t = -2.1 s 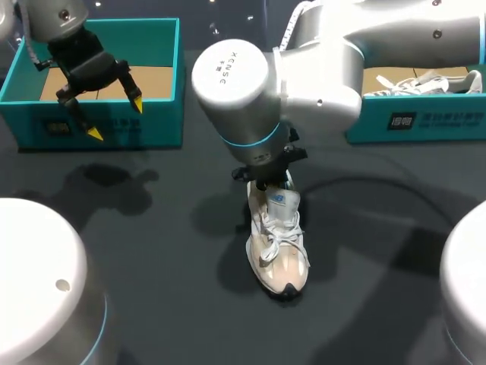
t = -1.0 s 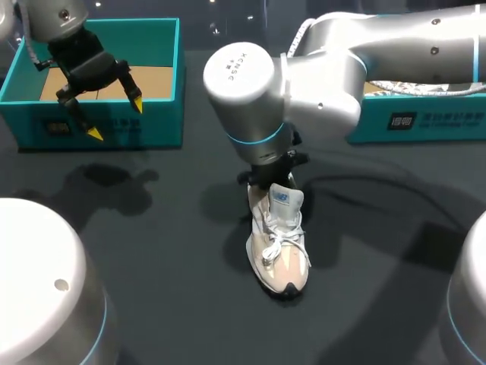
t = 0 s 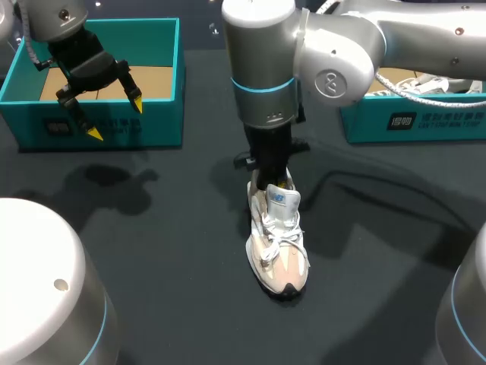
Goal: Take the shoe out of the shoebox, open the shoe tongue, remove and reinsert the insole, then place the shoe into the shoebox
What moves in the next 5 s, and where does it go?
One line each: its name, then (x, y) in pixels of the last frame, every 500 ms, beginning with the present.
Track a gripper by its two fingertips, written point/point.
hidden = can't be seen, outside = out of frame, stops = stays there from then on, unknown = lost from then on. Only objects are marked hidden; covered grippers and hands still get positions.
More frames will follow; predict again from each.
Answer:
robot's right gripper: (273, 193)/(274, 193) (258, 200)/(279, 196) (256, 200)/(292, 193) (260, 199)/(296, 192) (257, 204)/(299, 196) (259, 223)/(304, 219) (266, 222)/(287, 220) (271, 209)/(286, 207) (274, 208)/(287, 206) (272, 202)/(286, 198) (263, 182)/(284, 170)

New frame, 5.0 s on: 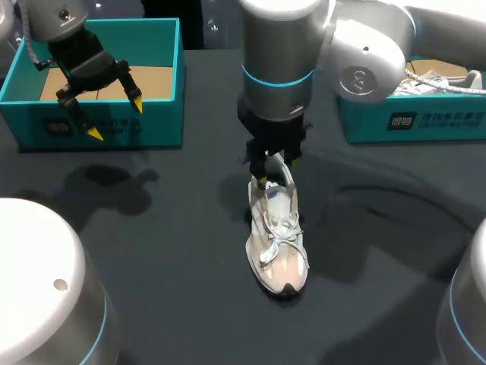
beige and white sneaker: (277, 230) (277, 230) (277, 230) (277, 230) (277, 230) (276, 229) (274, 226) (283, 201) (298, 165) (313, 140) (356, 94)
robot's right gripper: (263, 182)/(284, 170) (268, 169)/(288, 138) (271, 166)/(273, 130) (268, 170)/(265, 135) (270, 175)/(266, 143) (270, 177)/(268, 156) (267, 174)/(266, 168) (273, 144)/(273, 138) (283, 111)/(282, 105) (307, 73)/(307, 67) (372, 3)/outside

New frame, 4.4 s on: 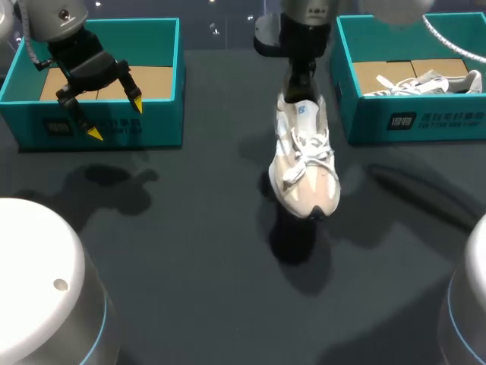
beige and white sneaker: (305, 149) (347, 103) (390, 57) (440, 27) (478, 23) (470, 22) (449, 21) (438, 18) (432, 14) (426, 23) (418, 33)
robot's right gripper: (295, 90)/(295, 83) (360, 12)/(359, 6) outside outside outside outside outside outside outside outside (474, 25)/(481, 23)

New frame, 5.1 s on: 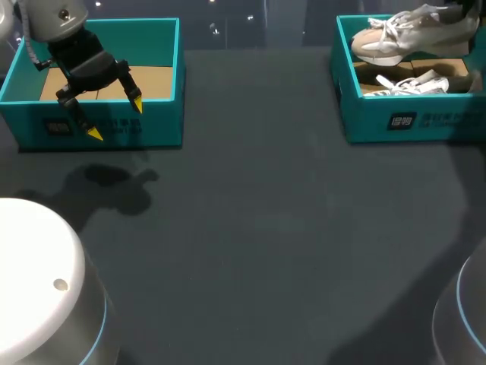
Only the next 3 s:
beige and white sneaker: (416, 35) (413, 45) (410, 54) (408, 58) stops
robot's left gripper: (136, 114)/(103, 138) (136, 114)/(103, 138) (136, 114)/(103, 138) (136, 114)/(103, 138) (136, 114)/(103, 138) (136, 114)/(103, 138) (129, 102)/(101, 130)
robot's right gripper: (472, 27)/(479, 26) (463, 37)/(470, 36) (459, 48)/(465, 47) (454, 56)/(461, 55) (447, 61)/(464, 58) (439, 52)/(473, 47) (445, 36)/(481, 32)

